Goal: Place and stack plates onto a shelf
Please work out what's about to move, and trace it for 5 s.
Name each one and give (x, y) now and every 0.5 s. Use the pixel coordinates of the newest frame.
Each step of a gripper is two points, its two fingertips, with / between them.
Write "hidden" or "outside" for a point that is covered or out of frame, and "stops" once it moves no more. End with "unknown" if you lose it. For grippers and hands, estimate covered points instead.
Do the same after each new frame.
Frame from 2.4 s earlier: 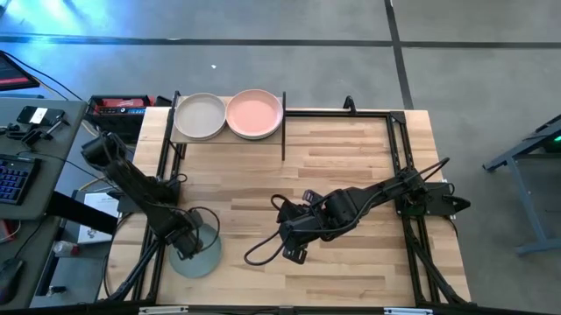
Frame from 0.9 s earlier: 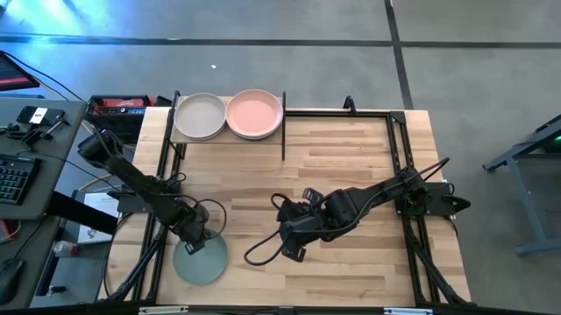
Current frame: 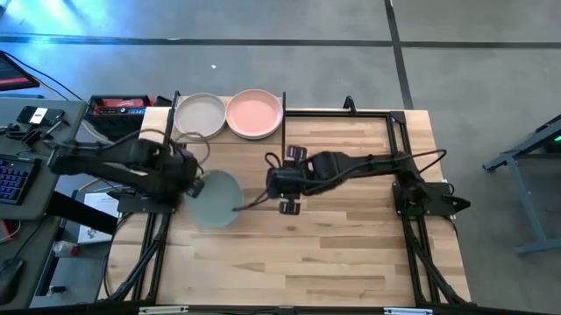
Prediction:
green plate: (214, 199) (212, 137) (201, 107) (199, 103) (202, 108) (202, 112) (202, 115) stops
robot's left gripper: (191, 188)/(191, 188) (187, 140)/(187, 140) (166, 103)/(166, 103) (173, 109)/(173, 109) (172, 112)/(172, 112) (174, 114)/(175, 114) (172, 116)/(176, 116) (175, 122)/(178, 123) (195, 131)/(198, 132) (204, 154)/(206, 157) (208, 188)/(207, 191)
robot's right gripper: (280, 185)/(281, 174) (281, 168)/(281, 158) (283, 161)/(283, 151) (288, 162)/(288, 152) (289, 162)/(288, 152) (289, 161)/(288, 152) (289, 162)/(288, 152) (288, 162)/(287, 152) (286, 167)/(287, 157) (280, 187)/(284, 178) (251, 211)/(255, 201)

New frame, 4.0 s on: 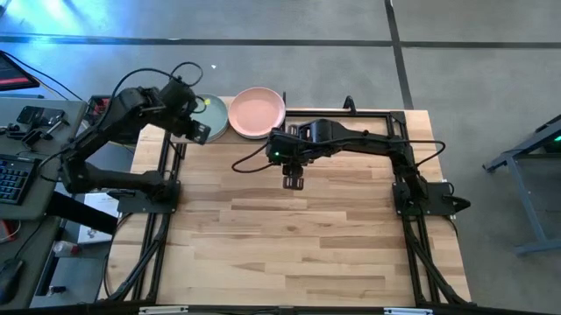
robot's left gripper: (196, 131)/(199, 133) (205, 156)/(206, 159) (208, 190)/(207, 194) (214, 202)/(213, 205) (208, 194)/(207, 197) (210, 195)/(208, 198) (217, 200)/(216, 203) stops
robot's right gripper: (286, 168)/(287, 158) (279, 189)/(283, 180) (250, 211)/(254, 201) (242, 212)/(246, 202) (240, 201)/(245, 191) (240, 199)/(245, 190) (238, 214)/(241, 204) (272, 189)/(275, 177) (352, 142)/(357, 130) (375, 155)/(378, 145) (365, 184)/(365, 175)

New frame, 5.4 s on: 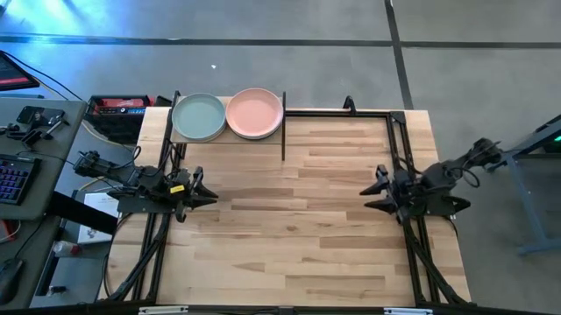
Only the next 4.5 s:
robot's left gripper: (218, 198)/(217, 201) (218, 198)/(217, 201) (219, 192)/(219, 195) (220, 185)/(219, 189) stops
robot's right gripper: (364, 204)/(360, 195) (358, 209)/(355, 201) (352, 200)/(351, 191) (350, 189)/(350, 180) stops

